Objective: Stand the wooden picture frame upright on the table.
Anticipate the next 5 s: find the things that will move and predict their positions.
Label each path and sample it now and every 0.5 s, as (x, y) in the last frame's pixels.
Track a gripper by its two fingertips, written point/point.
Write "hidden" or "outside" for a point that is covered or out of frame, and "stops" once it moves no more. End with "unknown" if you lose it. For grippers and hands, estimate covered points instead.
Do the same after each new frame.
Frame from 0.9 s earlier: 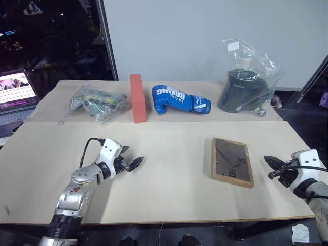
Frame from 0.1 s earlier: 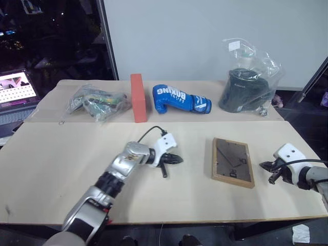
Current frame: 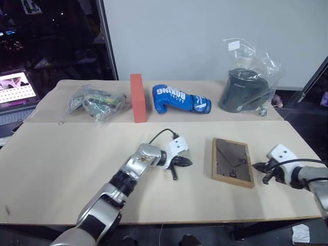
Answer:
wooden picture frame: (232, 162) (195, 159) (160, 165) (161, 168) (166, 167) (164, 165) (163, 158) (173, 156) (174, 154) (173, 151) (172, 146)
left gripper: (192, 163)/(191, 161) (176, 163)/(174, 161) (146, 177)/(145, 175) (137, 178)/(136, 177) (145, 180)/(143, 181) (160, 178)/(153, 184) (159, 172)/(153, 178) (166, 174)/(162, 177) (167, 171)/(162, 175) (166, 167)/(161, 172) (167, 162)/(161, 168)
right gripper: (252, 166)/(254, 164) (212, 163)/(213, 161) (177, 171)/(178, 169) (185, 172)/(186, 170) (189, 172)/(190, 171) (183, 176)/(184, 175) (198, 170)/(199, 169) (187, 155)/(192, 143) (189, 154)/(196, 139) (199, 153)/(209, 137) (204, 150)/(215, 131)

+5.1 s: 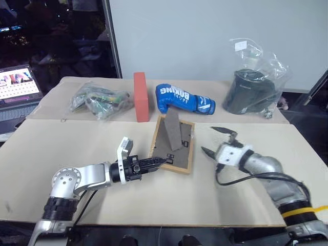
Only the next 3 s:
wooden picture frame: (172, 144) (176, 145) (174, 143) (182, 142) (191, 145) (184, 147) (186, 148)
left gripper: (167, 160)/(161, 166) (170, 162)/(165, 167) (155, 153)/(150, 157) (144, 151)/(138, 151) (145, 152)/(135, 149) (145, 156)/(133, 150) (137, 162)/(124, 151)
right gripper: (201, 147)/(211, 127) (191, 144)/(192, 125) (190, 139)/(190, 127) (193, 148)/(194, 141) (194, 165)/(198, 161) (189, 173)/(195, 165) (224, 189)/(232, 174)

